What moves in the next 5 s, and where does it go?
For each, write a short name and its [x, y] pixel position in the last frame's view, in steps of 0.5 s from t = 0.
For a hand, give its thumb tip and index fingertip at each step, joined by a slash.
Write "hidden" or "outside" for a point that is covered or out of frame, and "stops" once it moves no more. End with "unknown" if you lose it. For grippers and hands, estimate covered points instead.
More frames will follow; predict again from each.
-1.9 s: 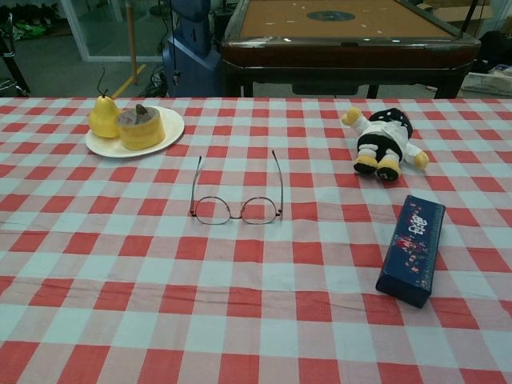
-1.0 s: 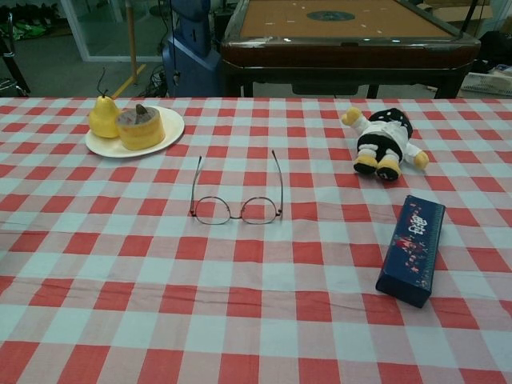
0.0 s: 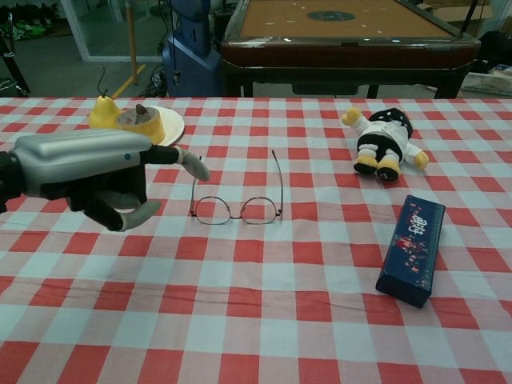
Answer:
thin-framed eyeglasses: [237, 198] [237, 198] [237, 198] [233, 194] [219, 182] [217, 182] [217, 182] [216, 180] [197, 181] [179, 188] [174, 190]
five-fingered robot hand: [158, 203]/[206, 177] [195, 233]/[236, 208] [216, 250]/[251, 225] [201, 240]/[232, 218] [167, 213]/[194, 190] [162, 189]/[189, 164] [183, 200]/[209, 174] [191, 211]/[217, 186] [174, 220]/[202, 195] [150, 212]/[179, 186] [117, 199]/[145, 173]

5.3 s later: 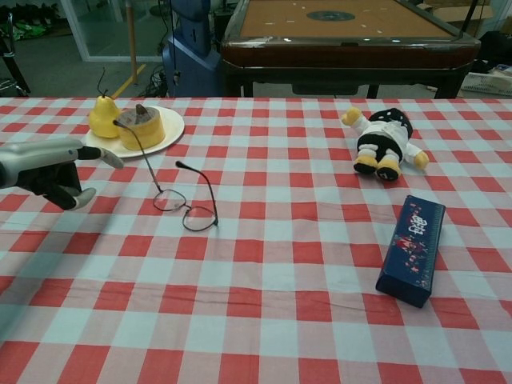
thin-framed eyeglasses: [176, 189] [175, 189] [178, 192] [181, 197] [182, 206] [187, 201] stops
five-fingered robot hand: [94, 191]/[122, 166] [106, 162]/[133, 143] [130, 166]/[160, 150] [154, 186]/[187, 169] [165, 216]/[200, 198] [152, 190]/[186, 172] [138, 207]/[170, 190] [147, 204]/[177, 188] [147, 205]/[177, 188] [131, 180]/[169, 159] [122, 161]/[178, 133]

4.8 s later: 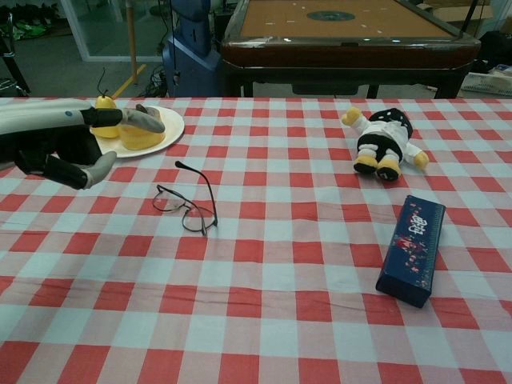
thin-framed eyeglasses: [190, 203] [190, 203] [190, 203] [188, 203] [185, 201] [183, 209] [181, 210] [177, 212] stops
five-fingered robot hand: [114, 154]/[162, 129] [141, 176]/[203, 147] [185, 209]/[235, 184] [182, 209]/[221, 189] [177, 206]/[206, 191] [170, 208]/[198, 198] [152, 198]/[184, 182] [141, 212]/[172, 194] [121, 182]/[153, 162] [91, 136]/[122, 113] outside

